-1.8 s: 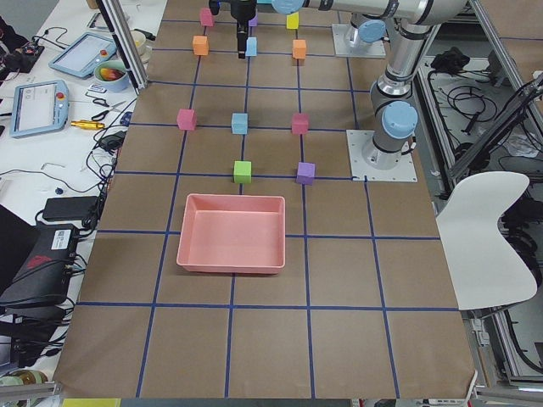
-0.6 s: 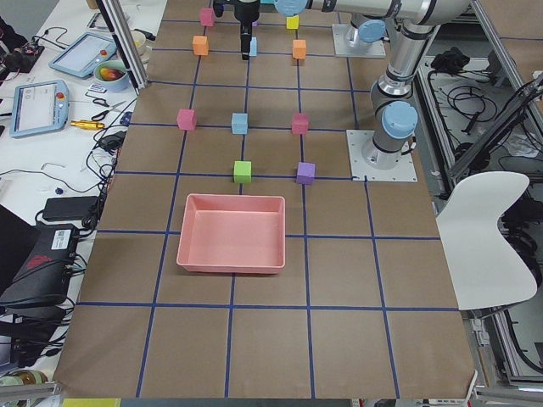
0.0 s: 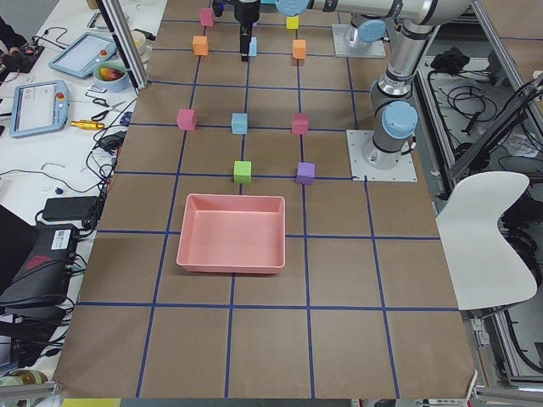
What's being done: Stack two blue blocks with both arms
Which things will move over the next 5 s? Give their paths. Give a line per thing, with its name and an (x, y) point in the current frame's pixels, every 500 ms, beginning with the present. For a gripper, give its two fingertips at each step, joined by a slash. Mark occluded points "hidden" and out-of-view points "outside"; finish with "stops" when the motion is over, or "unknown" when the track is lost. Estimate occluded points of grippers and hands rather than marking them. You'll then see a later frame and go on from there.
left gripper: (244, 61)/(244, 54) (244, 67)/(244, 59) (243, 82)/(243, 74) (240, 103)/(240, 95) (238, 118)/(238, 110) (238, 126)/(238, 117) (238, 129)/(238, 120) (238, 130)/(238, 121) (237, 129)/(237, 121) stops
right gripper: outside outside outside outside (249, 50)/(249, 43) (250, 49)/(250, 43) (254, 54)/(254, 48) (256, 63)/(256, 56) (257, 72)/(257, 65) (259, 81)/(259, 74) (257, 83)/(257, 75)

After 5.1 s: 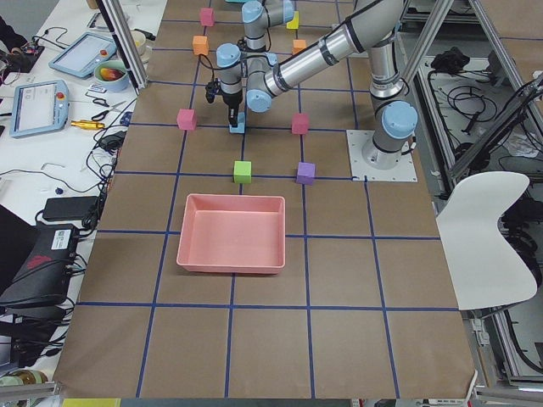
light blue block: (237, 123) (234, 119) (232, 115) (232, 100) (239, 85) (250, 73) (254, 70) (257, 72) stops
left gripper: (233, 126)/(234, 119) (231, 122)/(232, 115) (229, 119)/(230, 111) (229, 103)/(230, 96) (237, 89)/(237, 81) (248, 76)/(248, 69) (253, 74)/(253, 67) (256, 76)/(256, 68) (255, 74)/(255, 66) (251, 69)/(251, 62) (252, 64)/(252, 57)
right gripper: (257, 83)/(257, 75) (254, 78)/(254, 70) (252, 73)/(252, 65) (252, 47)/(252, 40) outside outside outside outside outside outside outside

